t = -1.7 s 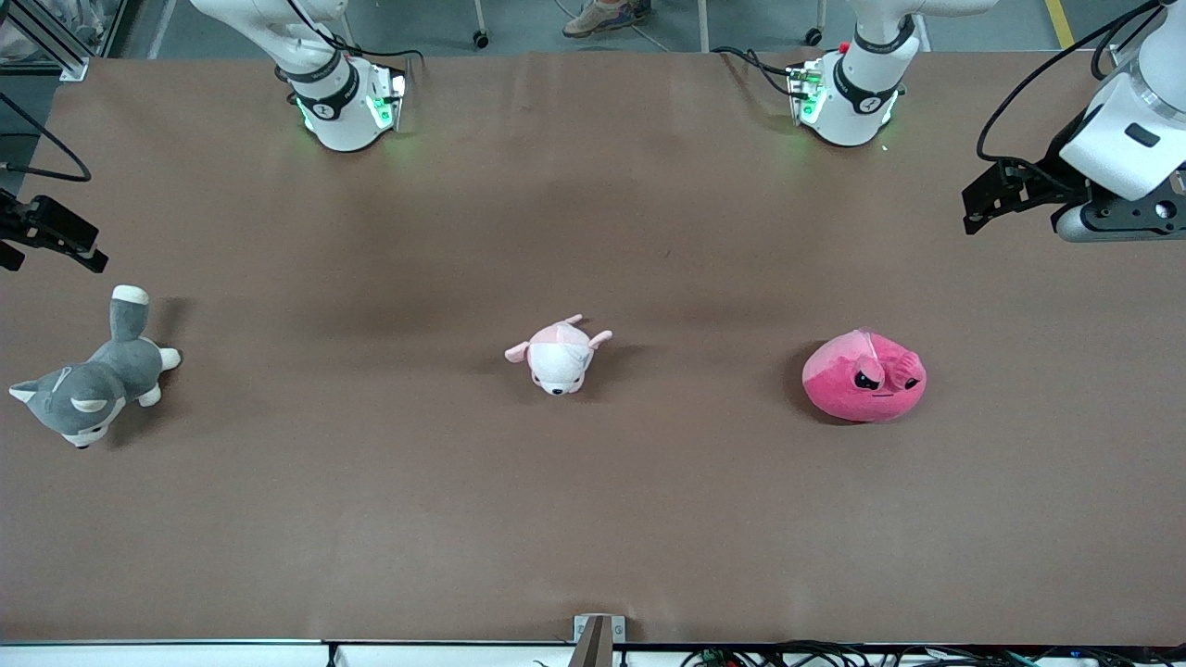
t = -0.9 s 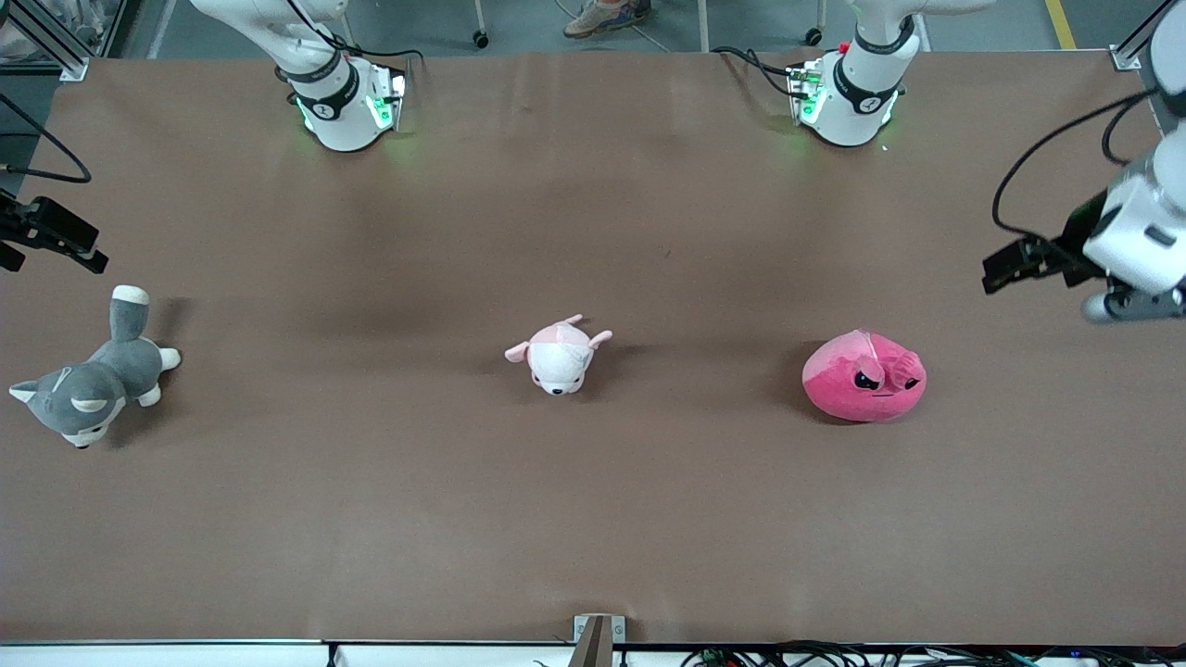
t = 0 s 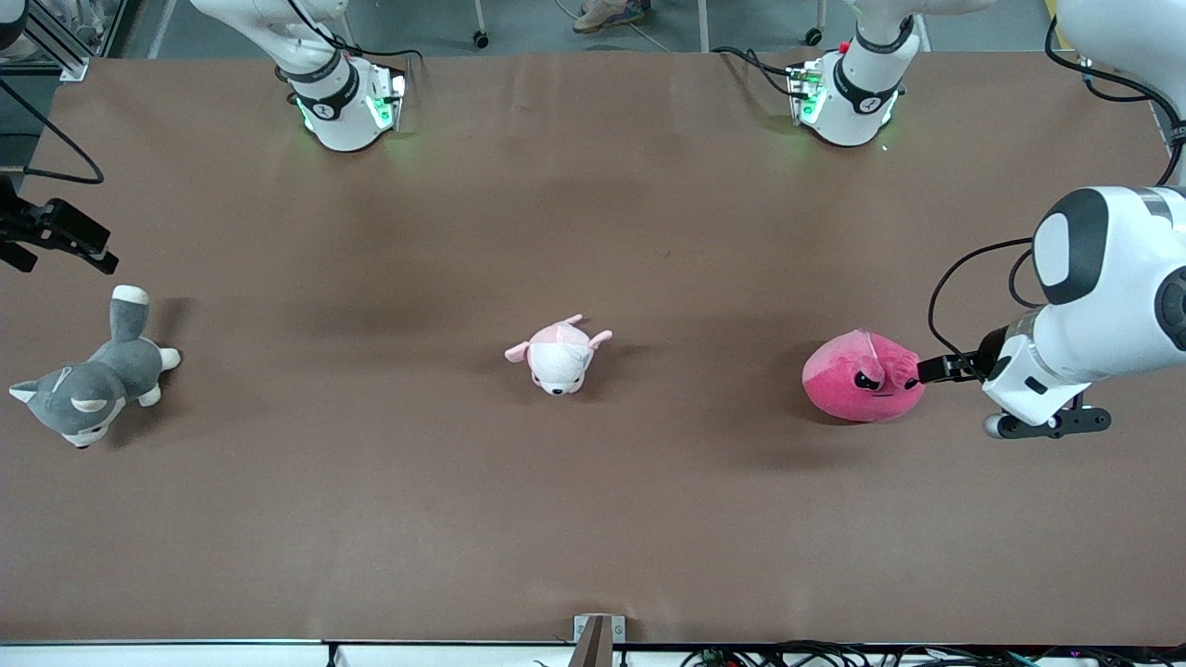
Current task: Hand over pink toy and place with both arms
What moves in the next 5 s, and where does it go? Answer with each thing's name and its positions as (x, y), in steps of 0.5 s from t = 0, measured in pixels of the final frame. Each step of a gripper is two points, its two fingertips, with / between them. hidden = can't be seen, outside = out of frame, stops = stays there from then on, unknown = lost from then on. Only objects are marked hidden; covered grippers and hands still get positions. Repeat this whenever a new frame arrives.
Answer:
round bright pink plush: (864, 376) (864, 376) (864, 376) (866, 378) (874, 388) (812, 365) (702, 325) (587, 294) (498, 283) (473, 280) (473, 281)
robot's left gripper: (925, 377)/(986, 371) (912, 379)/(966, 373) (896, 375)/(942, 369) (909, 373)/(917, 372) (917, 379)/(923, 378) (851, 341)/(857, 342) (732, 288)/(739, 288) (586, 251)/(592, 251) (486, 231)/(492, 231) (476, 237)/(482, 235) (475, 242)/(481, 241)
robot's right gripper: (26, 261)/(104, 264) (26, 246)/(105, 248) (27, 243)/(108, 243) (23, 242)/(103, 243) (21, 242)/(101, 243) (23, 238)/(104, 238) (38, 214)/(116, 212) (137, 219)/(189, 200) (278, 250)/(306, 227) (328, 235)/(355, 208) (356, 229)/(387, 201)

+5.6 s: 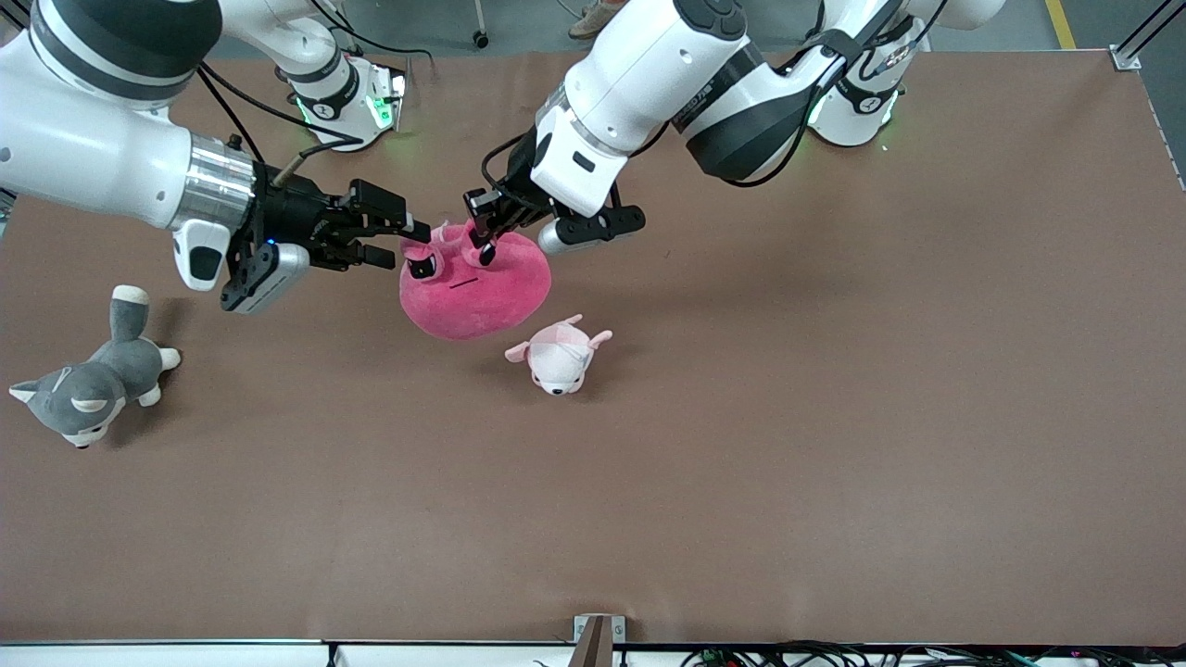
round bright pink plush: (474, 282) (475, 282) (476, 283) (480, 285) (423, 303) (353, 327) (299, 349) (292, 361) (308, 364) (315, 365) (318, 365)
robot's left gripper: (475, 242)/(481, 240) (475, 242)/(481, 241) (475, 242)/(481, 241) (475, 244)/(481, 243) (461, 245)/(497, 238) (544, 291)/(604, 271) (648, 316)/(711, 296) (765, 337)/(834, 316) (861, 338)/(932, 313) (982, 320)/(1061, 298) (1050, 318)/(1129, 295)
robot's right gripper: (394, 259)/(428, 233) (402, 261)/(436, 237) (409, 263)/(439, 242) (418, 260)/(424, 256) (415, 257)/(421, 254) (348, 270)/(353, 268) (247, 332)/(251, 331) (253, 345)/(256, 344) (260, 351)/(262, 350) (267, 354)/(270, 353) (273, 355)/(275, 354)

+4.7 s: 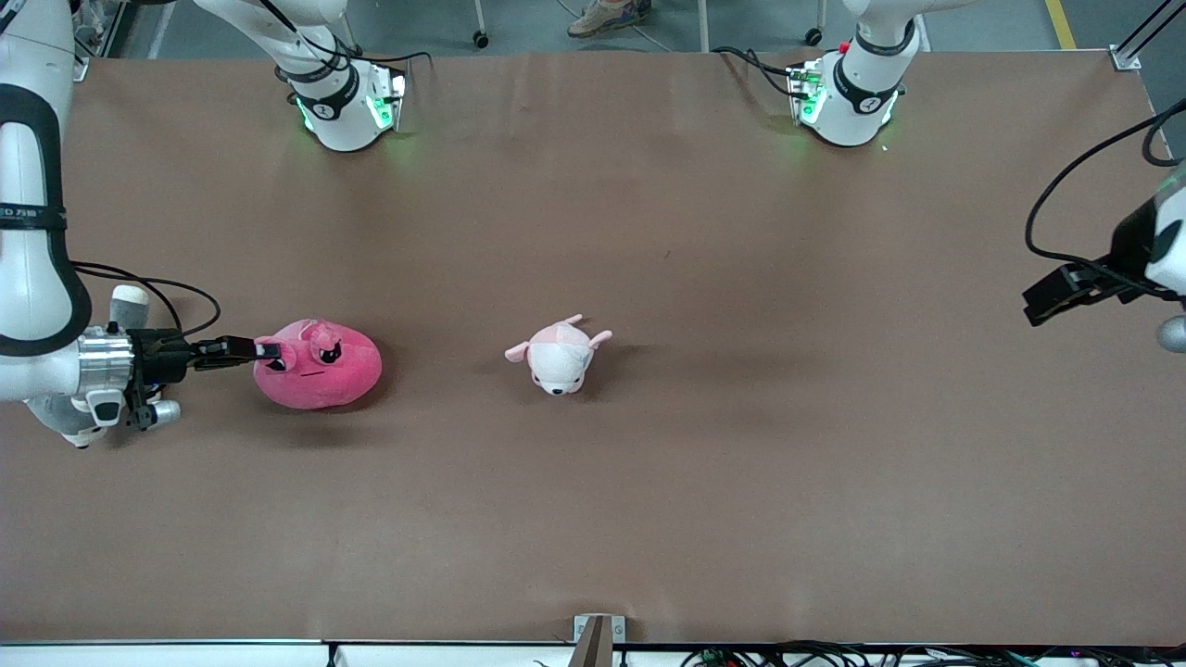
robot's left gripper: (1033, 318)/(1115, 297) (1078, 306)/(1156, 283) (1114, 241)/outside (1021, 228)/(1099, 221) (986, 219)/(1065, 216) (987, 219)/(1065, 216) (989, 218)/(1067, 215) (989, 215)/(1068, 212) (980, 210)/(1059, 208) (980, 208)/(1059, 206) (989, 208)/(1071, 205)
robot's right gripper: (270, 354)/(273, 353) (274, 353)/(277, 352) (280, 355)/(284, 353) (222, 377)/(245, 367) (133, 361)/(177, 353) (46, 314)/(119, 315) outside/(60, 311) outside/(44, 321) outside/(47, 292) outside/(70, 265) outside/(78, 255)

